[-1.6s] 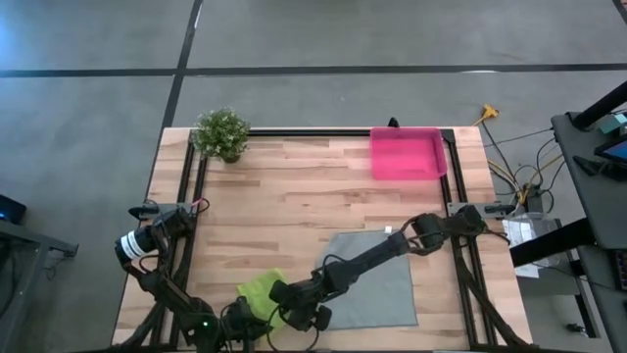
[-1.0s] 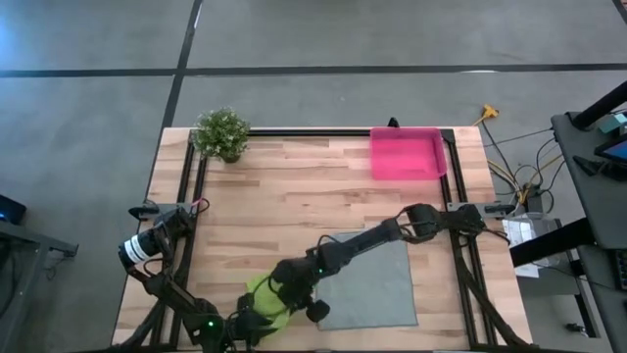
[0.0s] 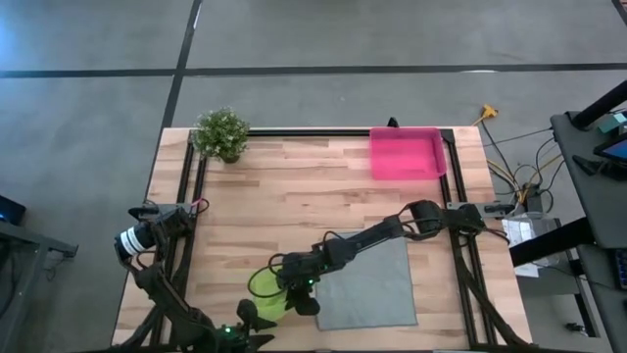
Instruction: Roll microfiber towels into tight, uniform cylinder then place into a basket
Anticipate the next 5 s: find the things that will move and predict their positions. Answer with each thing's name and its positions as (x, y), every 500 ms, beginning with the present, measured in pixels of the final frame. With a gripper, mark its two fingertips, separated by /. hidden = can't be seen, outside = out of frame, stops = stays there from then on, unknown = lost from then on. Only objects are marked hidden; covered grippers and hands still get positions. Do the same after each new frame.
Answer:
green microfiber towel: (267, 296) (269, 295) (270, 294) (274, 294) stops
robot's left gripper: (277, 325)/(275, 336) (274, 312)/(272, 322) (267, 305)/(267, 315) (269, 312)/(269, 313) (273, 320)/(273, 321) (275, 312)/(275, 313) (276, 313)/(276, 314) (276, 313)/(276, 314) (275, 313)/(275, 313) (275, 311)/(275, 314) (269, 299)/(268, 304)

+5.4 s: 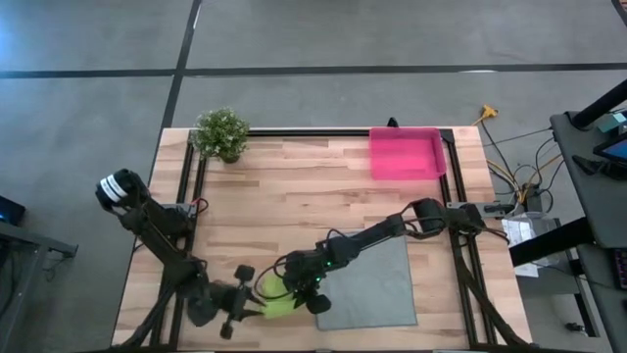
robot's left gripper: (266, 309)/(264, 314) (271, 307)/(270, 310) (273, 297)/(271, 303) (272, 300)/(269, 308) (275, 300)/(273, 308) (278, 302)/(278, 302) (278, 302)/(278, 302) (278, 302)/(278, 302) (277, 302)/(276, 303) (270, 304)/(270, 306) (263, 291)/(257, 301)
robot's right gripper: (299, 311)/(299, 311) (293, 311)/(292, 311) (288, 309)/(288, 308) (284, 307)/(283, 300) (288, 316)/(282, 302) (294, 309)/(288, 299) (300, 313)/(292, 303) (297, 311)/(291, 303) (294, 310)/(294, 309) stops

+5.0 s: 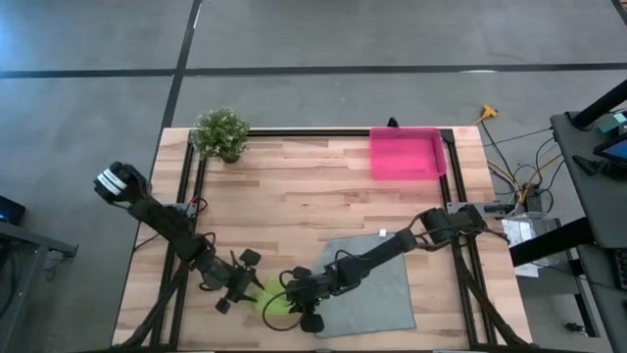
green microfiber towel: (274, 297) (273, 291) (274, 291) (276, 291) (282, 295) (288, 305) (288, 313) stops
robot's left gripper: (263, 291)/(257, 301) (261, 302)/(255, 312) (273, 291)/(271, 300) (274, 289)/(270, 300) (274, 300)/(273, 301) (270, 315)/(270, 316) (270, 315)/(269, 316) (273, 313)/(272, 313) (279, 312)/(279, 313) (289, 312)/(289, 313) (292, 312)/(292, 312)
robot's right gripper: (294, 314)/(294, 313) (289, 310)/(289, 309) (285, 308)/(286, 307) (284, 310)/(284, 309) (284, 317)/(285, 309) (287, 299)/(291, 286) (293, 330)/(289, 314) (293, 323)/(290, 308) (288, 332)/(285, 311) (290, 317)/(287, 302) (293, 307)/(292, 300)

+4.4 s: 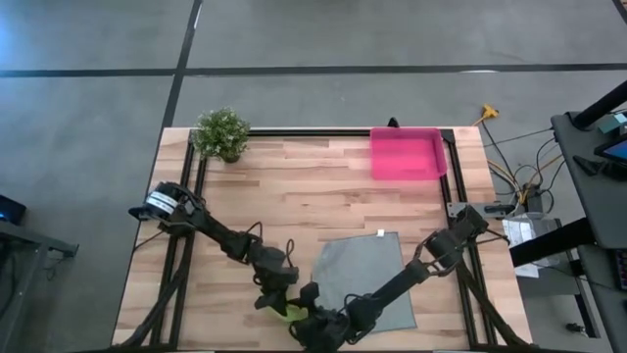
green microfiber towel: (289, 313) (287, 311) (285, 309) (285, 307) (288, 305) (299, 274) (311, 211) (334, 187) (357, 163) (374, 144) (362, 148)
pink plastic basket: (407, 154) (407, 154) (407, 154) (407, 154) (407, 154) (407, 154) (407, 154) (402, 155) (397, 157) (390, 158) (379, 162)
robot's left gripper: (287, 312)/(287, 313) (293, 311)/(292, 311) (291, 313)/(290, 313) (289, 309)/(287, 311) (287, 287)/(281, 289) (286, 227)/(282, 235) (277, 212)/(275, 219) (285, 213)/(283, 220) (285, 209)/(284, 217) stops
robot's right gripper: (289, 318)/(287, 301) (293, 309)/(292, 299) (292, 301)/(292, 301) (293, 305)/(293, 304) (296, 303)/(296, 303) (304, 273)/(305, 272) (319, 214)/(320, 214) (374, 152)/(374, 152) (396, 146)/(396, 146) (379, 158)/(380, 157) (364, 161)/(369, 158)

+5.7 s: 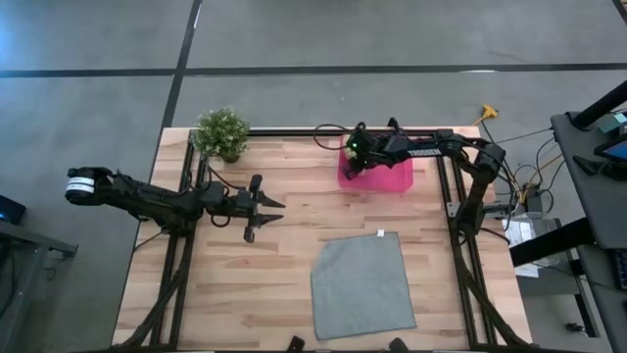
green microfiber towel: (354, 153) (351, 154) (348, 156) (349, 158) (346, 160) (347, 164) (349, 168) (351, 172) (344, 170) (338, 169) (338, 170)
pink plastic basket: (375, 163) (374, 163) (372, 163) (372, 164) (372, 164) (371, 165) (370, 167) (368, 169) (366, 169) stops
robot's right gripper: (351, 165)/(358, 160) (339, 176)/(348, 169) (337, 173)/(346, 166) (343, 178)/(352, 169) (336, 182)/(344, 175) (340, 184)/(349, 176) (341, 182)/(350, 176) (347, 184)/(362, 171) (332, 189)/(347, 179) stops

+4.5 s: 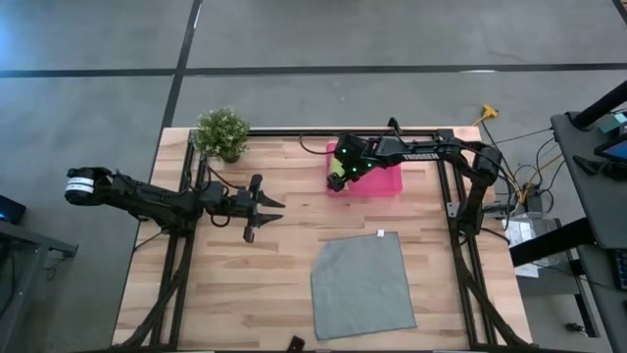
green microfiber towel: (338, 169) (338, 170) (337, 171) (338, 167) (341, 161) (351, 151) (347, 150) (343, 153) (343, 153) (344, 153) (357, 153)
pink plastic basket: (363, 170) (363, 170) (362, 170) (363, 169) (365, 165) (376, 153) (372, 152) (367, 153) (368, 153) (368, 153) (381, 153)
robot's left gripper: (285, 207)/(284, 215) (285, 207)/(284, 215) (285, 206)/(284, 214) (286, 204)/(285, 212) (286, 204)/(285, 212) (286, 205)/(285, 213) (286, 205)/(285, 212) (286, 202)/(286, 209) (305, 174)/(307, 177) (331, 172)/(331, 172) (347, 166)/(347, 166)
robot's right gripper: (328, 187)/(342, 178) (331, 189)/(345, 179) (335, 179)/(348, 164) (312, 209)/(317, 194) (338, 190)/(338, 190) (371, 180)/(371, 180) (378, 175)/(378, 175) (372, 185)/(372, 185) (349, 212)/(349, 212) (349, 241)/(349, 240) (351, 250)/(351, 250)

